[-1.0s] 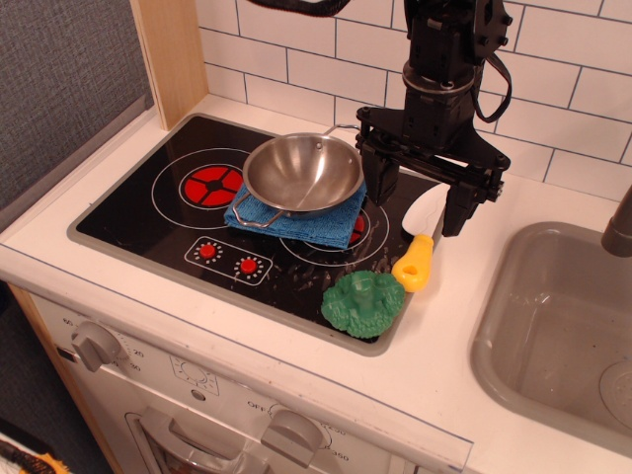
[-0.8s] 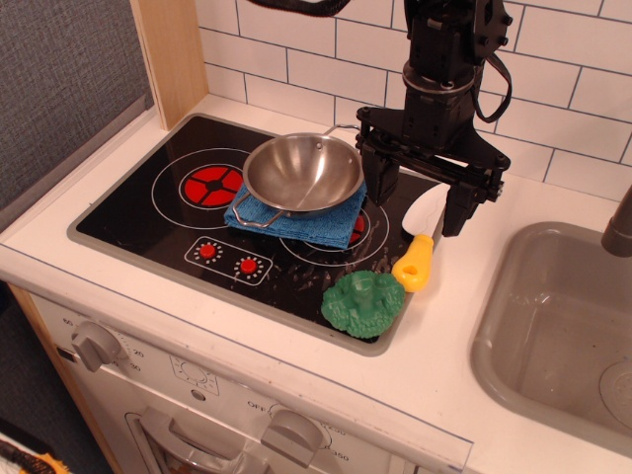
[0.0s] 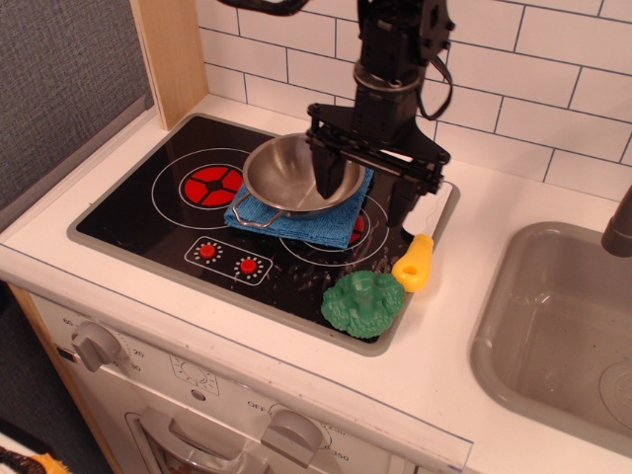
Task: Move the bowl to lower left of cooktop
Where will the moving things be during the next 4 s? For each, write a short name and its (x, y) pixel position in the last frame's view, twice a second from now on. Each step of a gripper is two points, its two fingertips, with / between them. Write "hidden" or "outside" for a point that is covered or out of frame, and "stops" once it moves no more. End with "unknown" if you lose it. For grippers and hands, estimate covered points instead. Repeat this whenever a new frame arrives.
steel bowl with handles: (302, 176) (302, 176) (301, 177) (272, 164) (205, 161) (124, 186) (81, 200) (82, 201) (100, 203)
black gripper: (326, 199)/(394, 227) (309, 205)/(373, 228) (320, 207)/(351, 223) (307, 176)/(322, 185) (241, 152)/(255, 161) (154, 176)/(170, 186) (108, 198)/(125, 207) (124, 184)/(158, 197) (159, 154)/(220, 172)

